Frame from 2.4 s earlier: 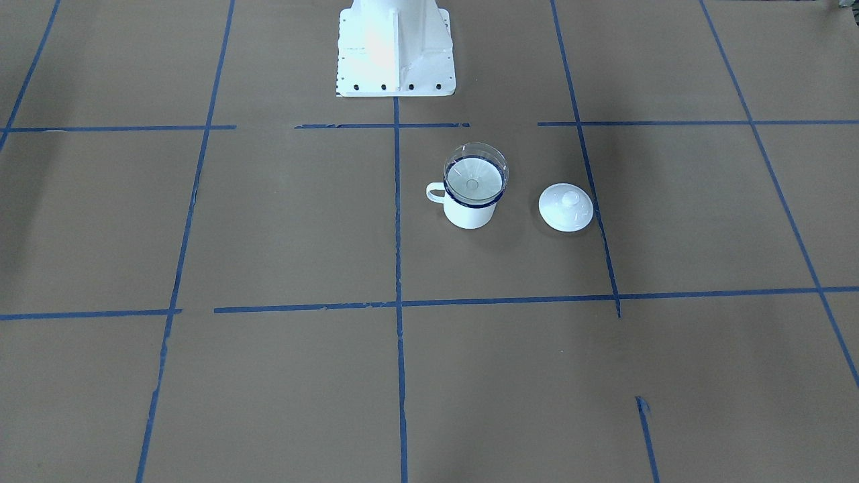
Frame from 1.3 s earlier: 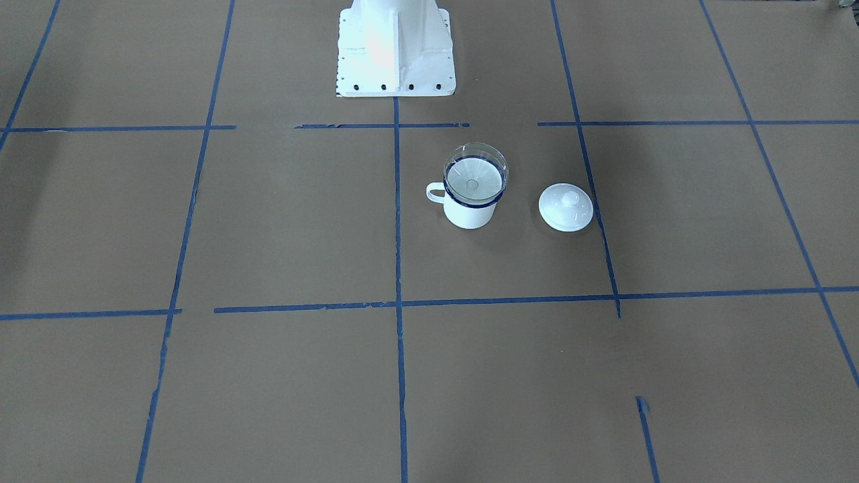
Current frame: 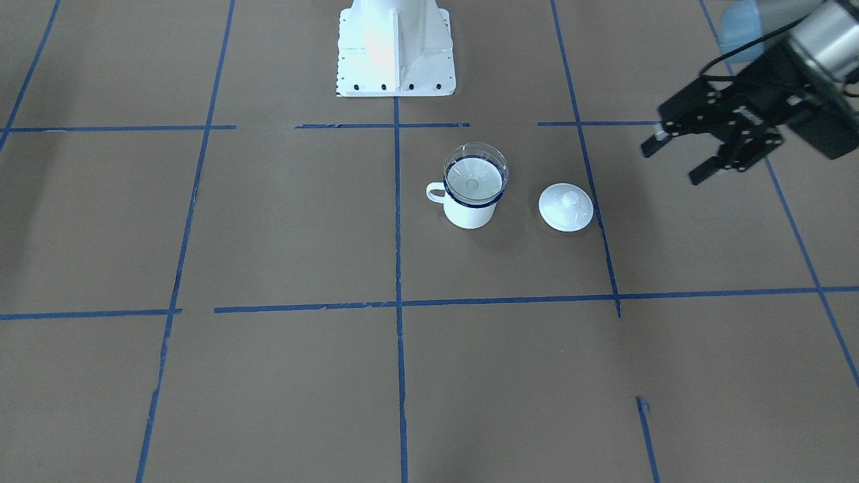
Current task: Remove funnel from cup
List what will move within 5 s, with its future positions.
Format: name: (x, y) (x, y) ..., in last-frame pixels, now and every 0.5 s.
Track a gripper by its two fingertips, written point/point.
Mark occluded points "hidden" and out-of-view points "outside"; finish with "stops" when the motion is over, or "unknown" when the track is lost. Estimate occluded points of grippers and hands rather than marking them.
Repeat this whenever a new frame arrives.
clear plastic funnel: (475, 176) (475, 176) (475, 176) (475, 176) (475, 176) (477, 177) (482, 170) (494, 145) (493, 184) (509, 289) (580, 383)
robot's left gripper: (698, 181)/(653, 155) (529, 171)/(479, 165) (467, 173)/(418, 183) (462, 179)/(418, 190) (458, 185)/(432, 192) (460, 186)/(437, 192) (451, 183)/(449, 184) (459, 144)/(457, 145) (469, 183)/(468, 184) (507, 291)/(506, 292) (597, 398)/(598, 399)

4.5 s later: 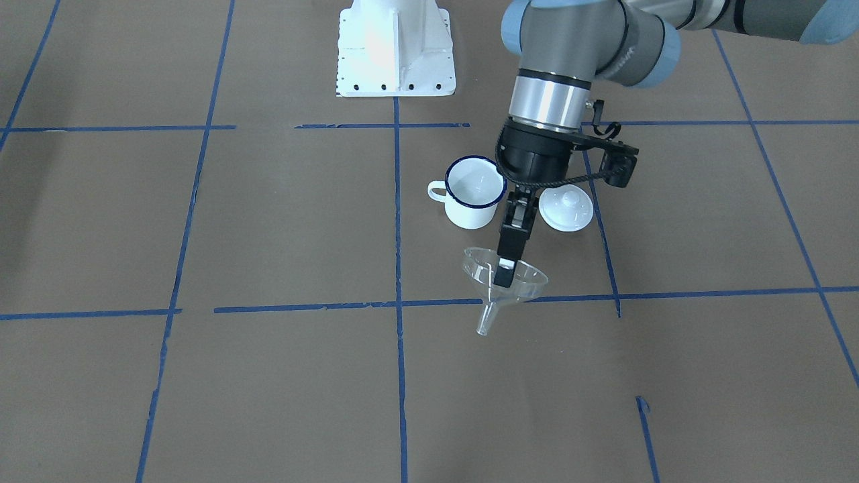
clear plastic funnel: (503, 282) (579, 383) (586, 388) (591, 392) stops
robot's left gripper: (502, 284)/(501, 285) (592, 393)/(593, 395) (605, 404)/(605, 406) (591, 394)/(591, 402) (588, 347)/(576, 369) (622, 252)/(583, 256) (666, 195)/(616, 191) (645, 184)/(595, 179) (603, 195)/(557, 194) (593, 199)/(549, 197) (594, 203)/(550, 202)

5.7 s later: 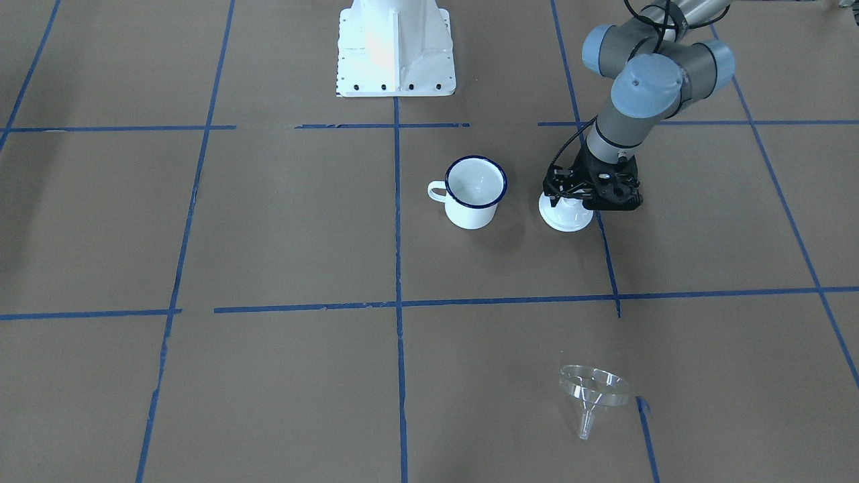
white round lid: (565, 207) (565, 206) (564, 204) (556, 189) (529, 179) (493, 170) (477, 171) stops
robot's left gripper: (593, 205)/(552, 205) (578, 207)/(563, 206) (577, 204)/(561, 204) (572, 192)/(556, 191) (542, 167)/(524, 166) (502, 157)/(484, 158) (488, 167)/(471, 168) (486, 167)/(469, 169) (487, 169)/(471, 170) (487, 176)/(470, 177) (485, 176)/(472, 178)

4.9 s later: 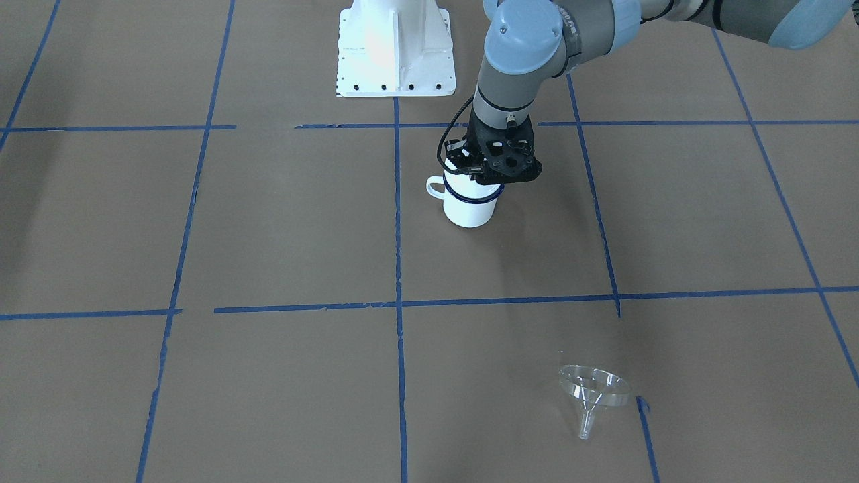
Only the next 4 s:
robot's left gripper: (486, 176)/(471, 178) (501, 177)/(467, 180) (592, 200)/(536, 196) (825, 212)/(760, 199) outside outside outside outside outside

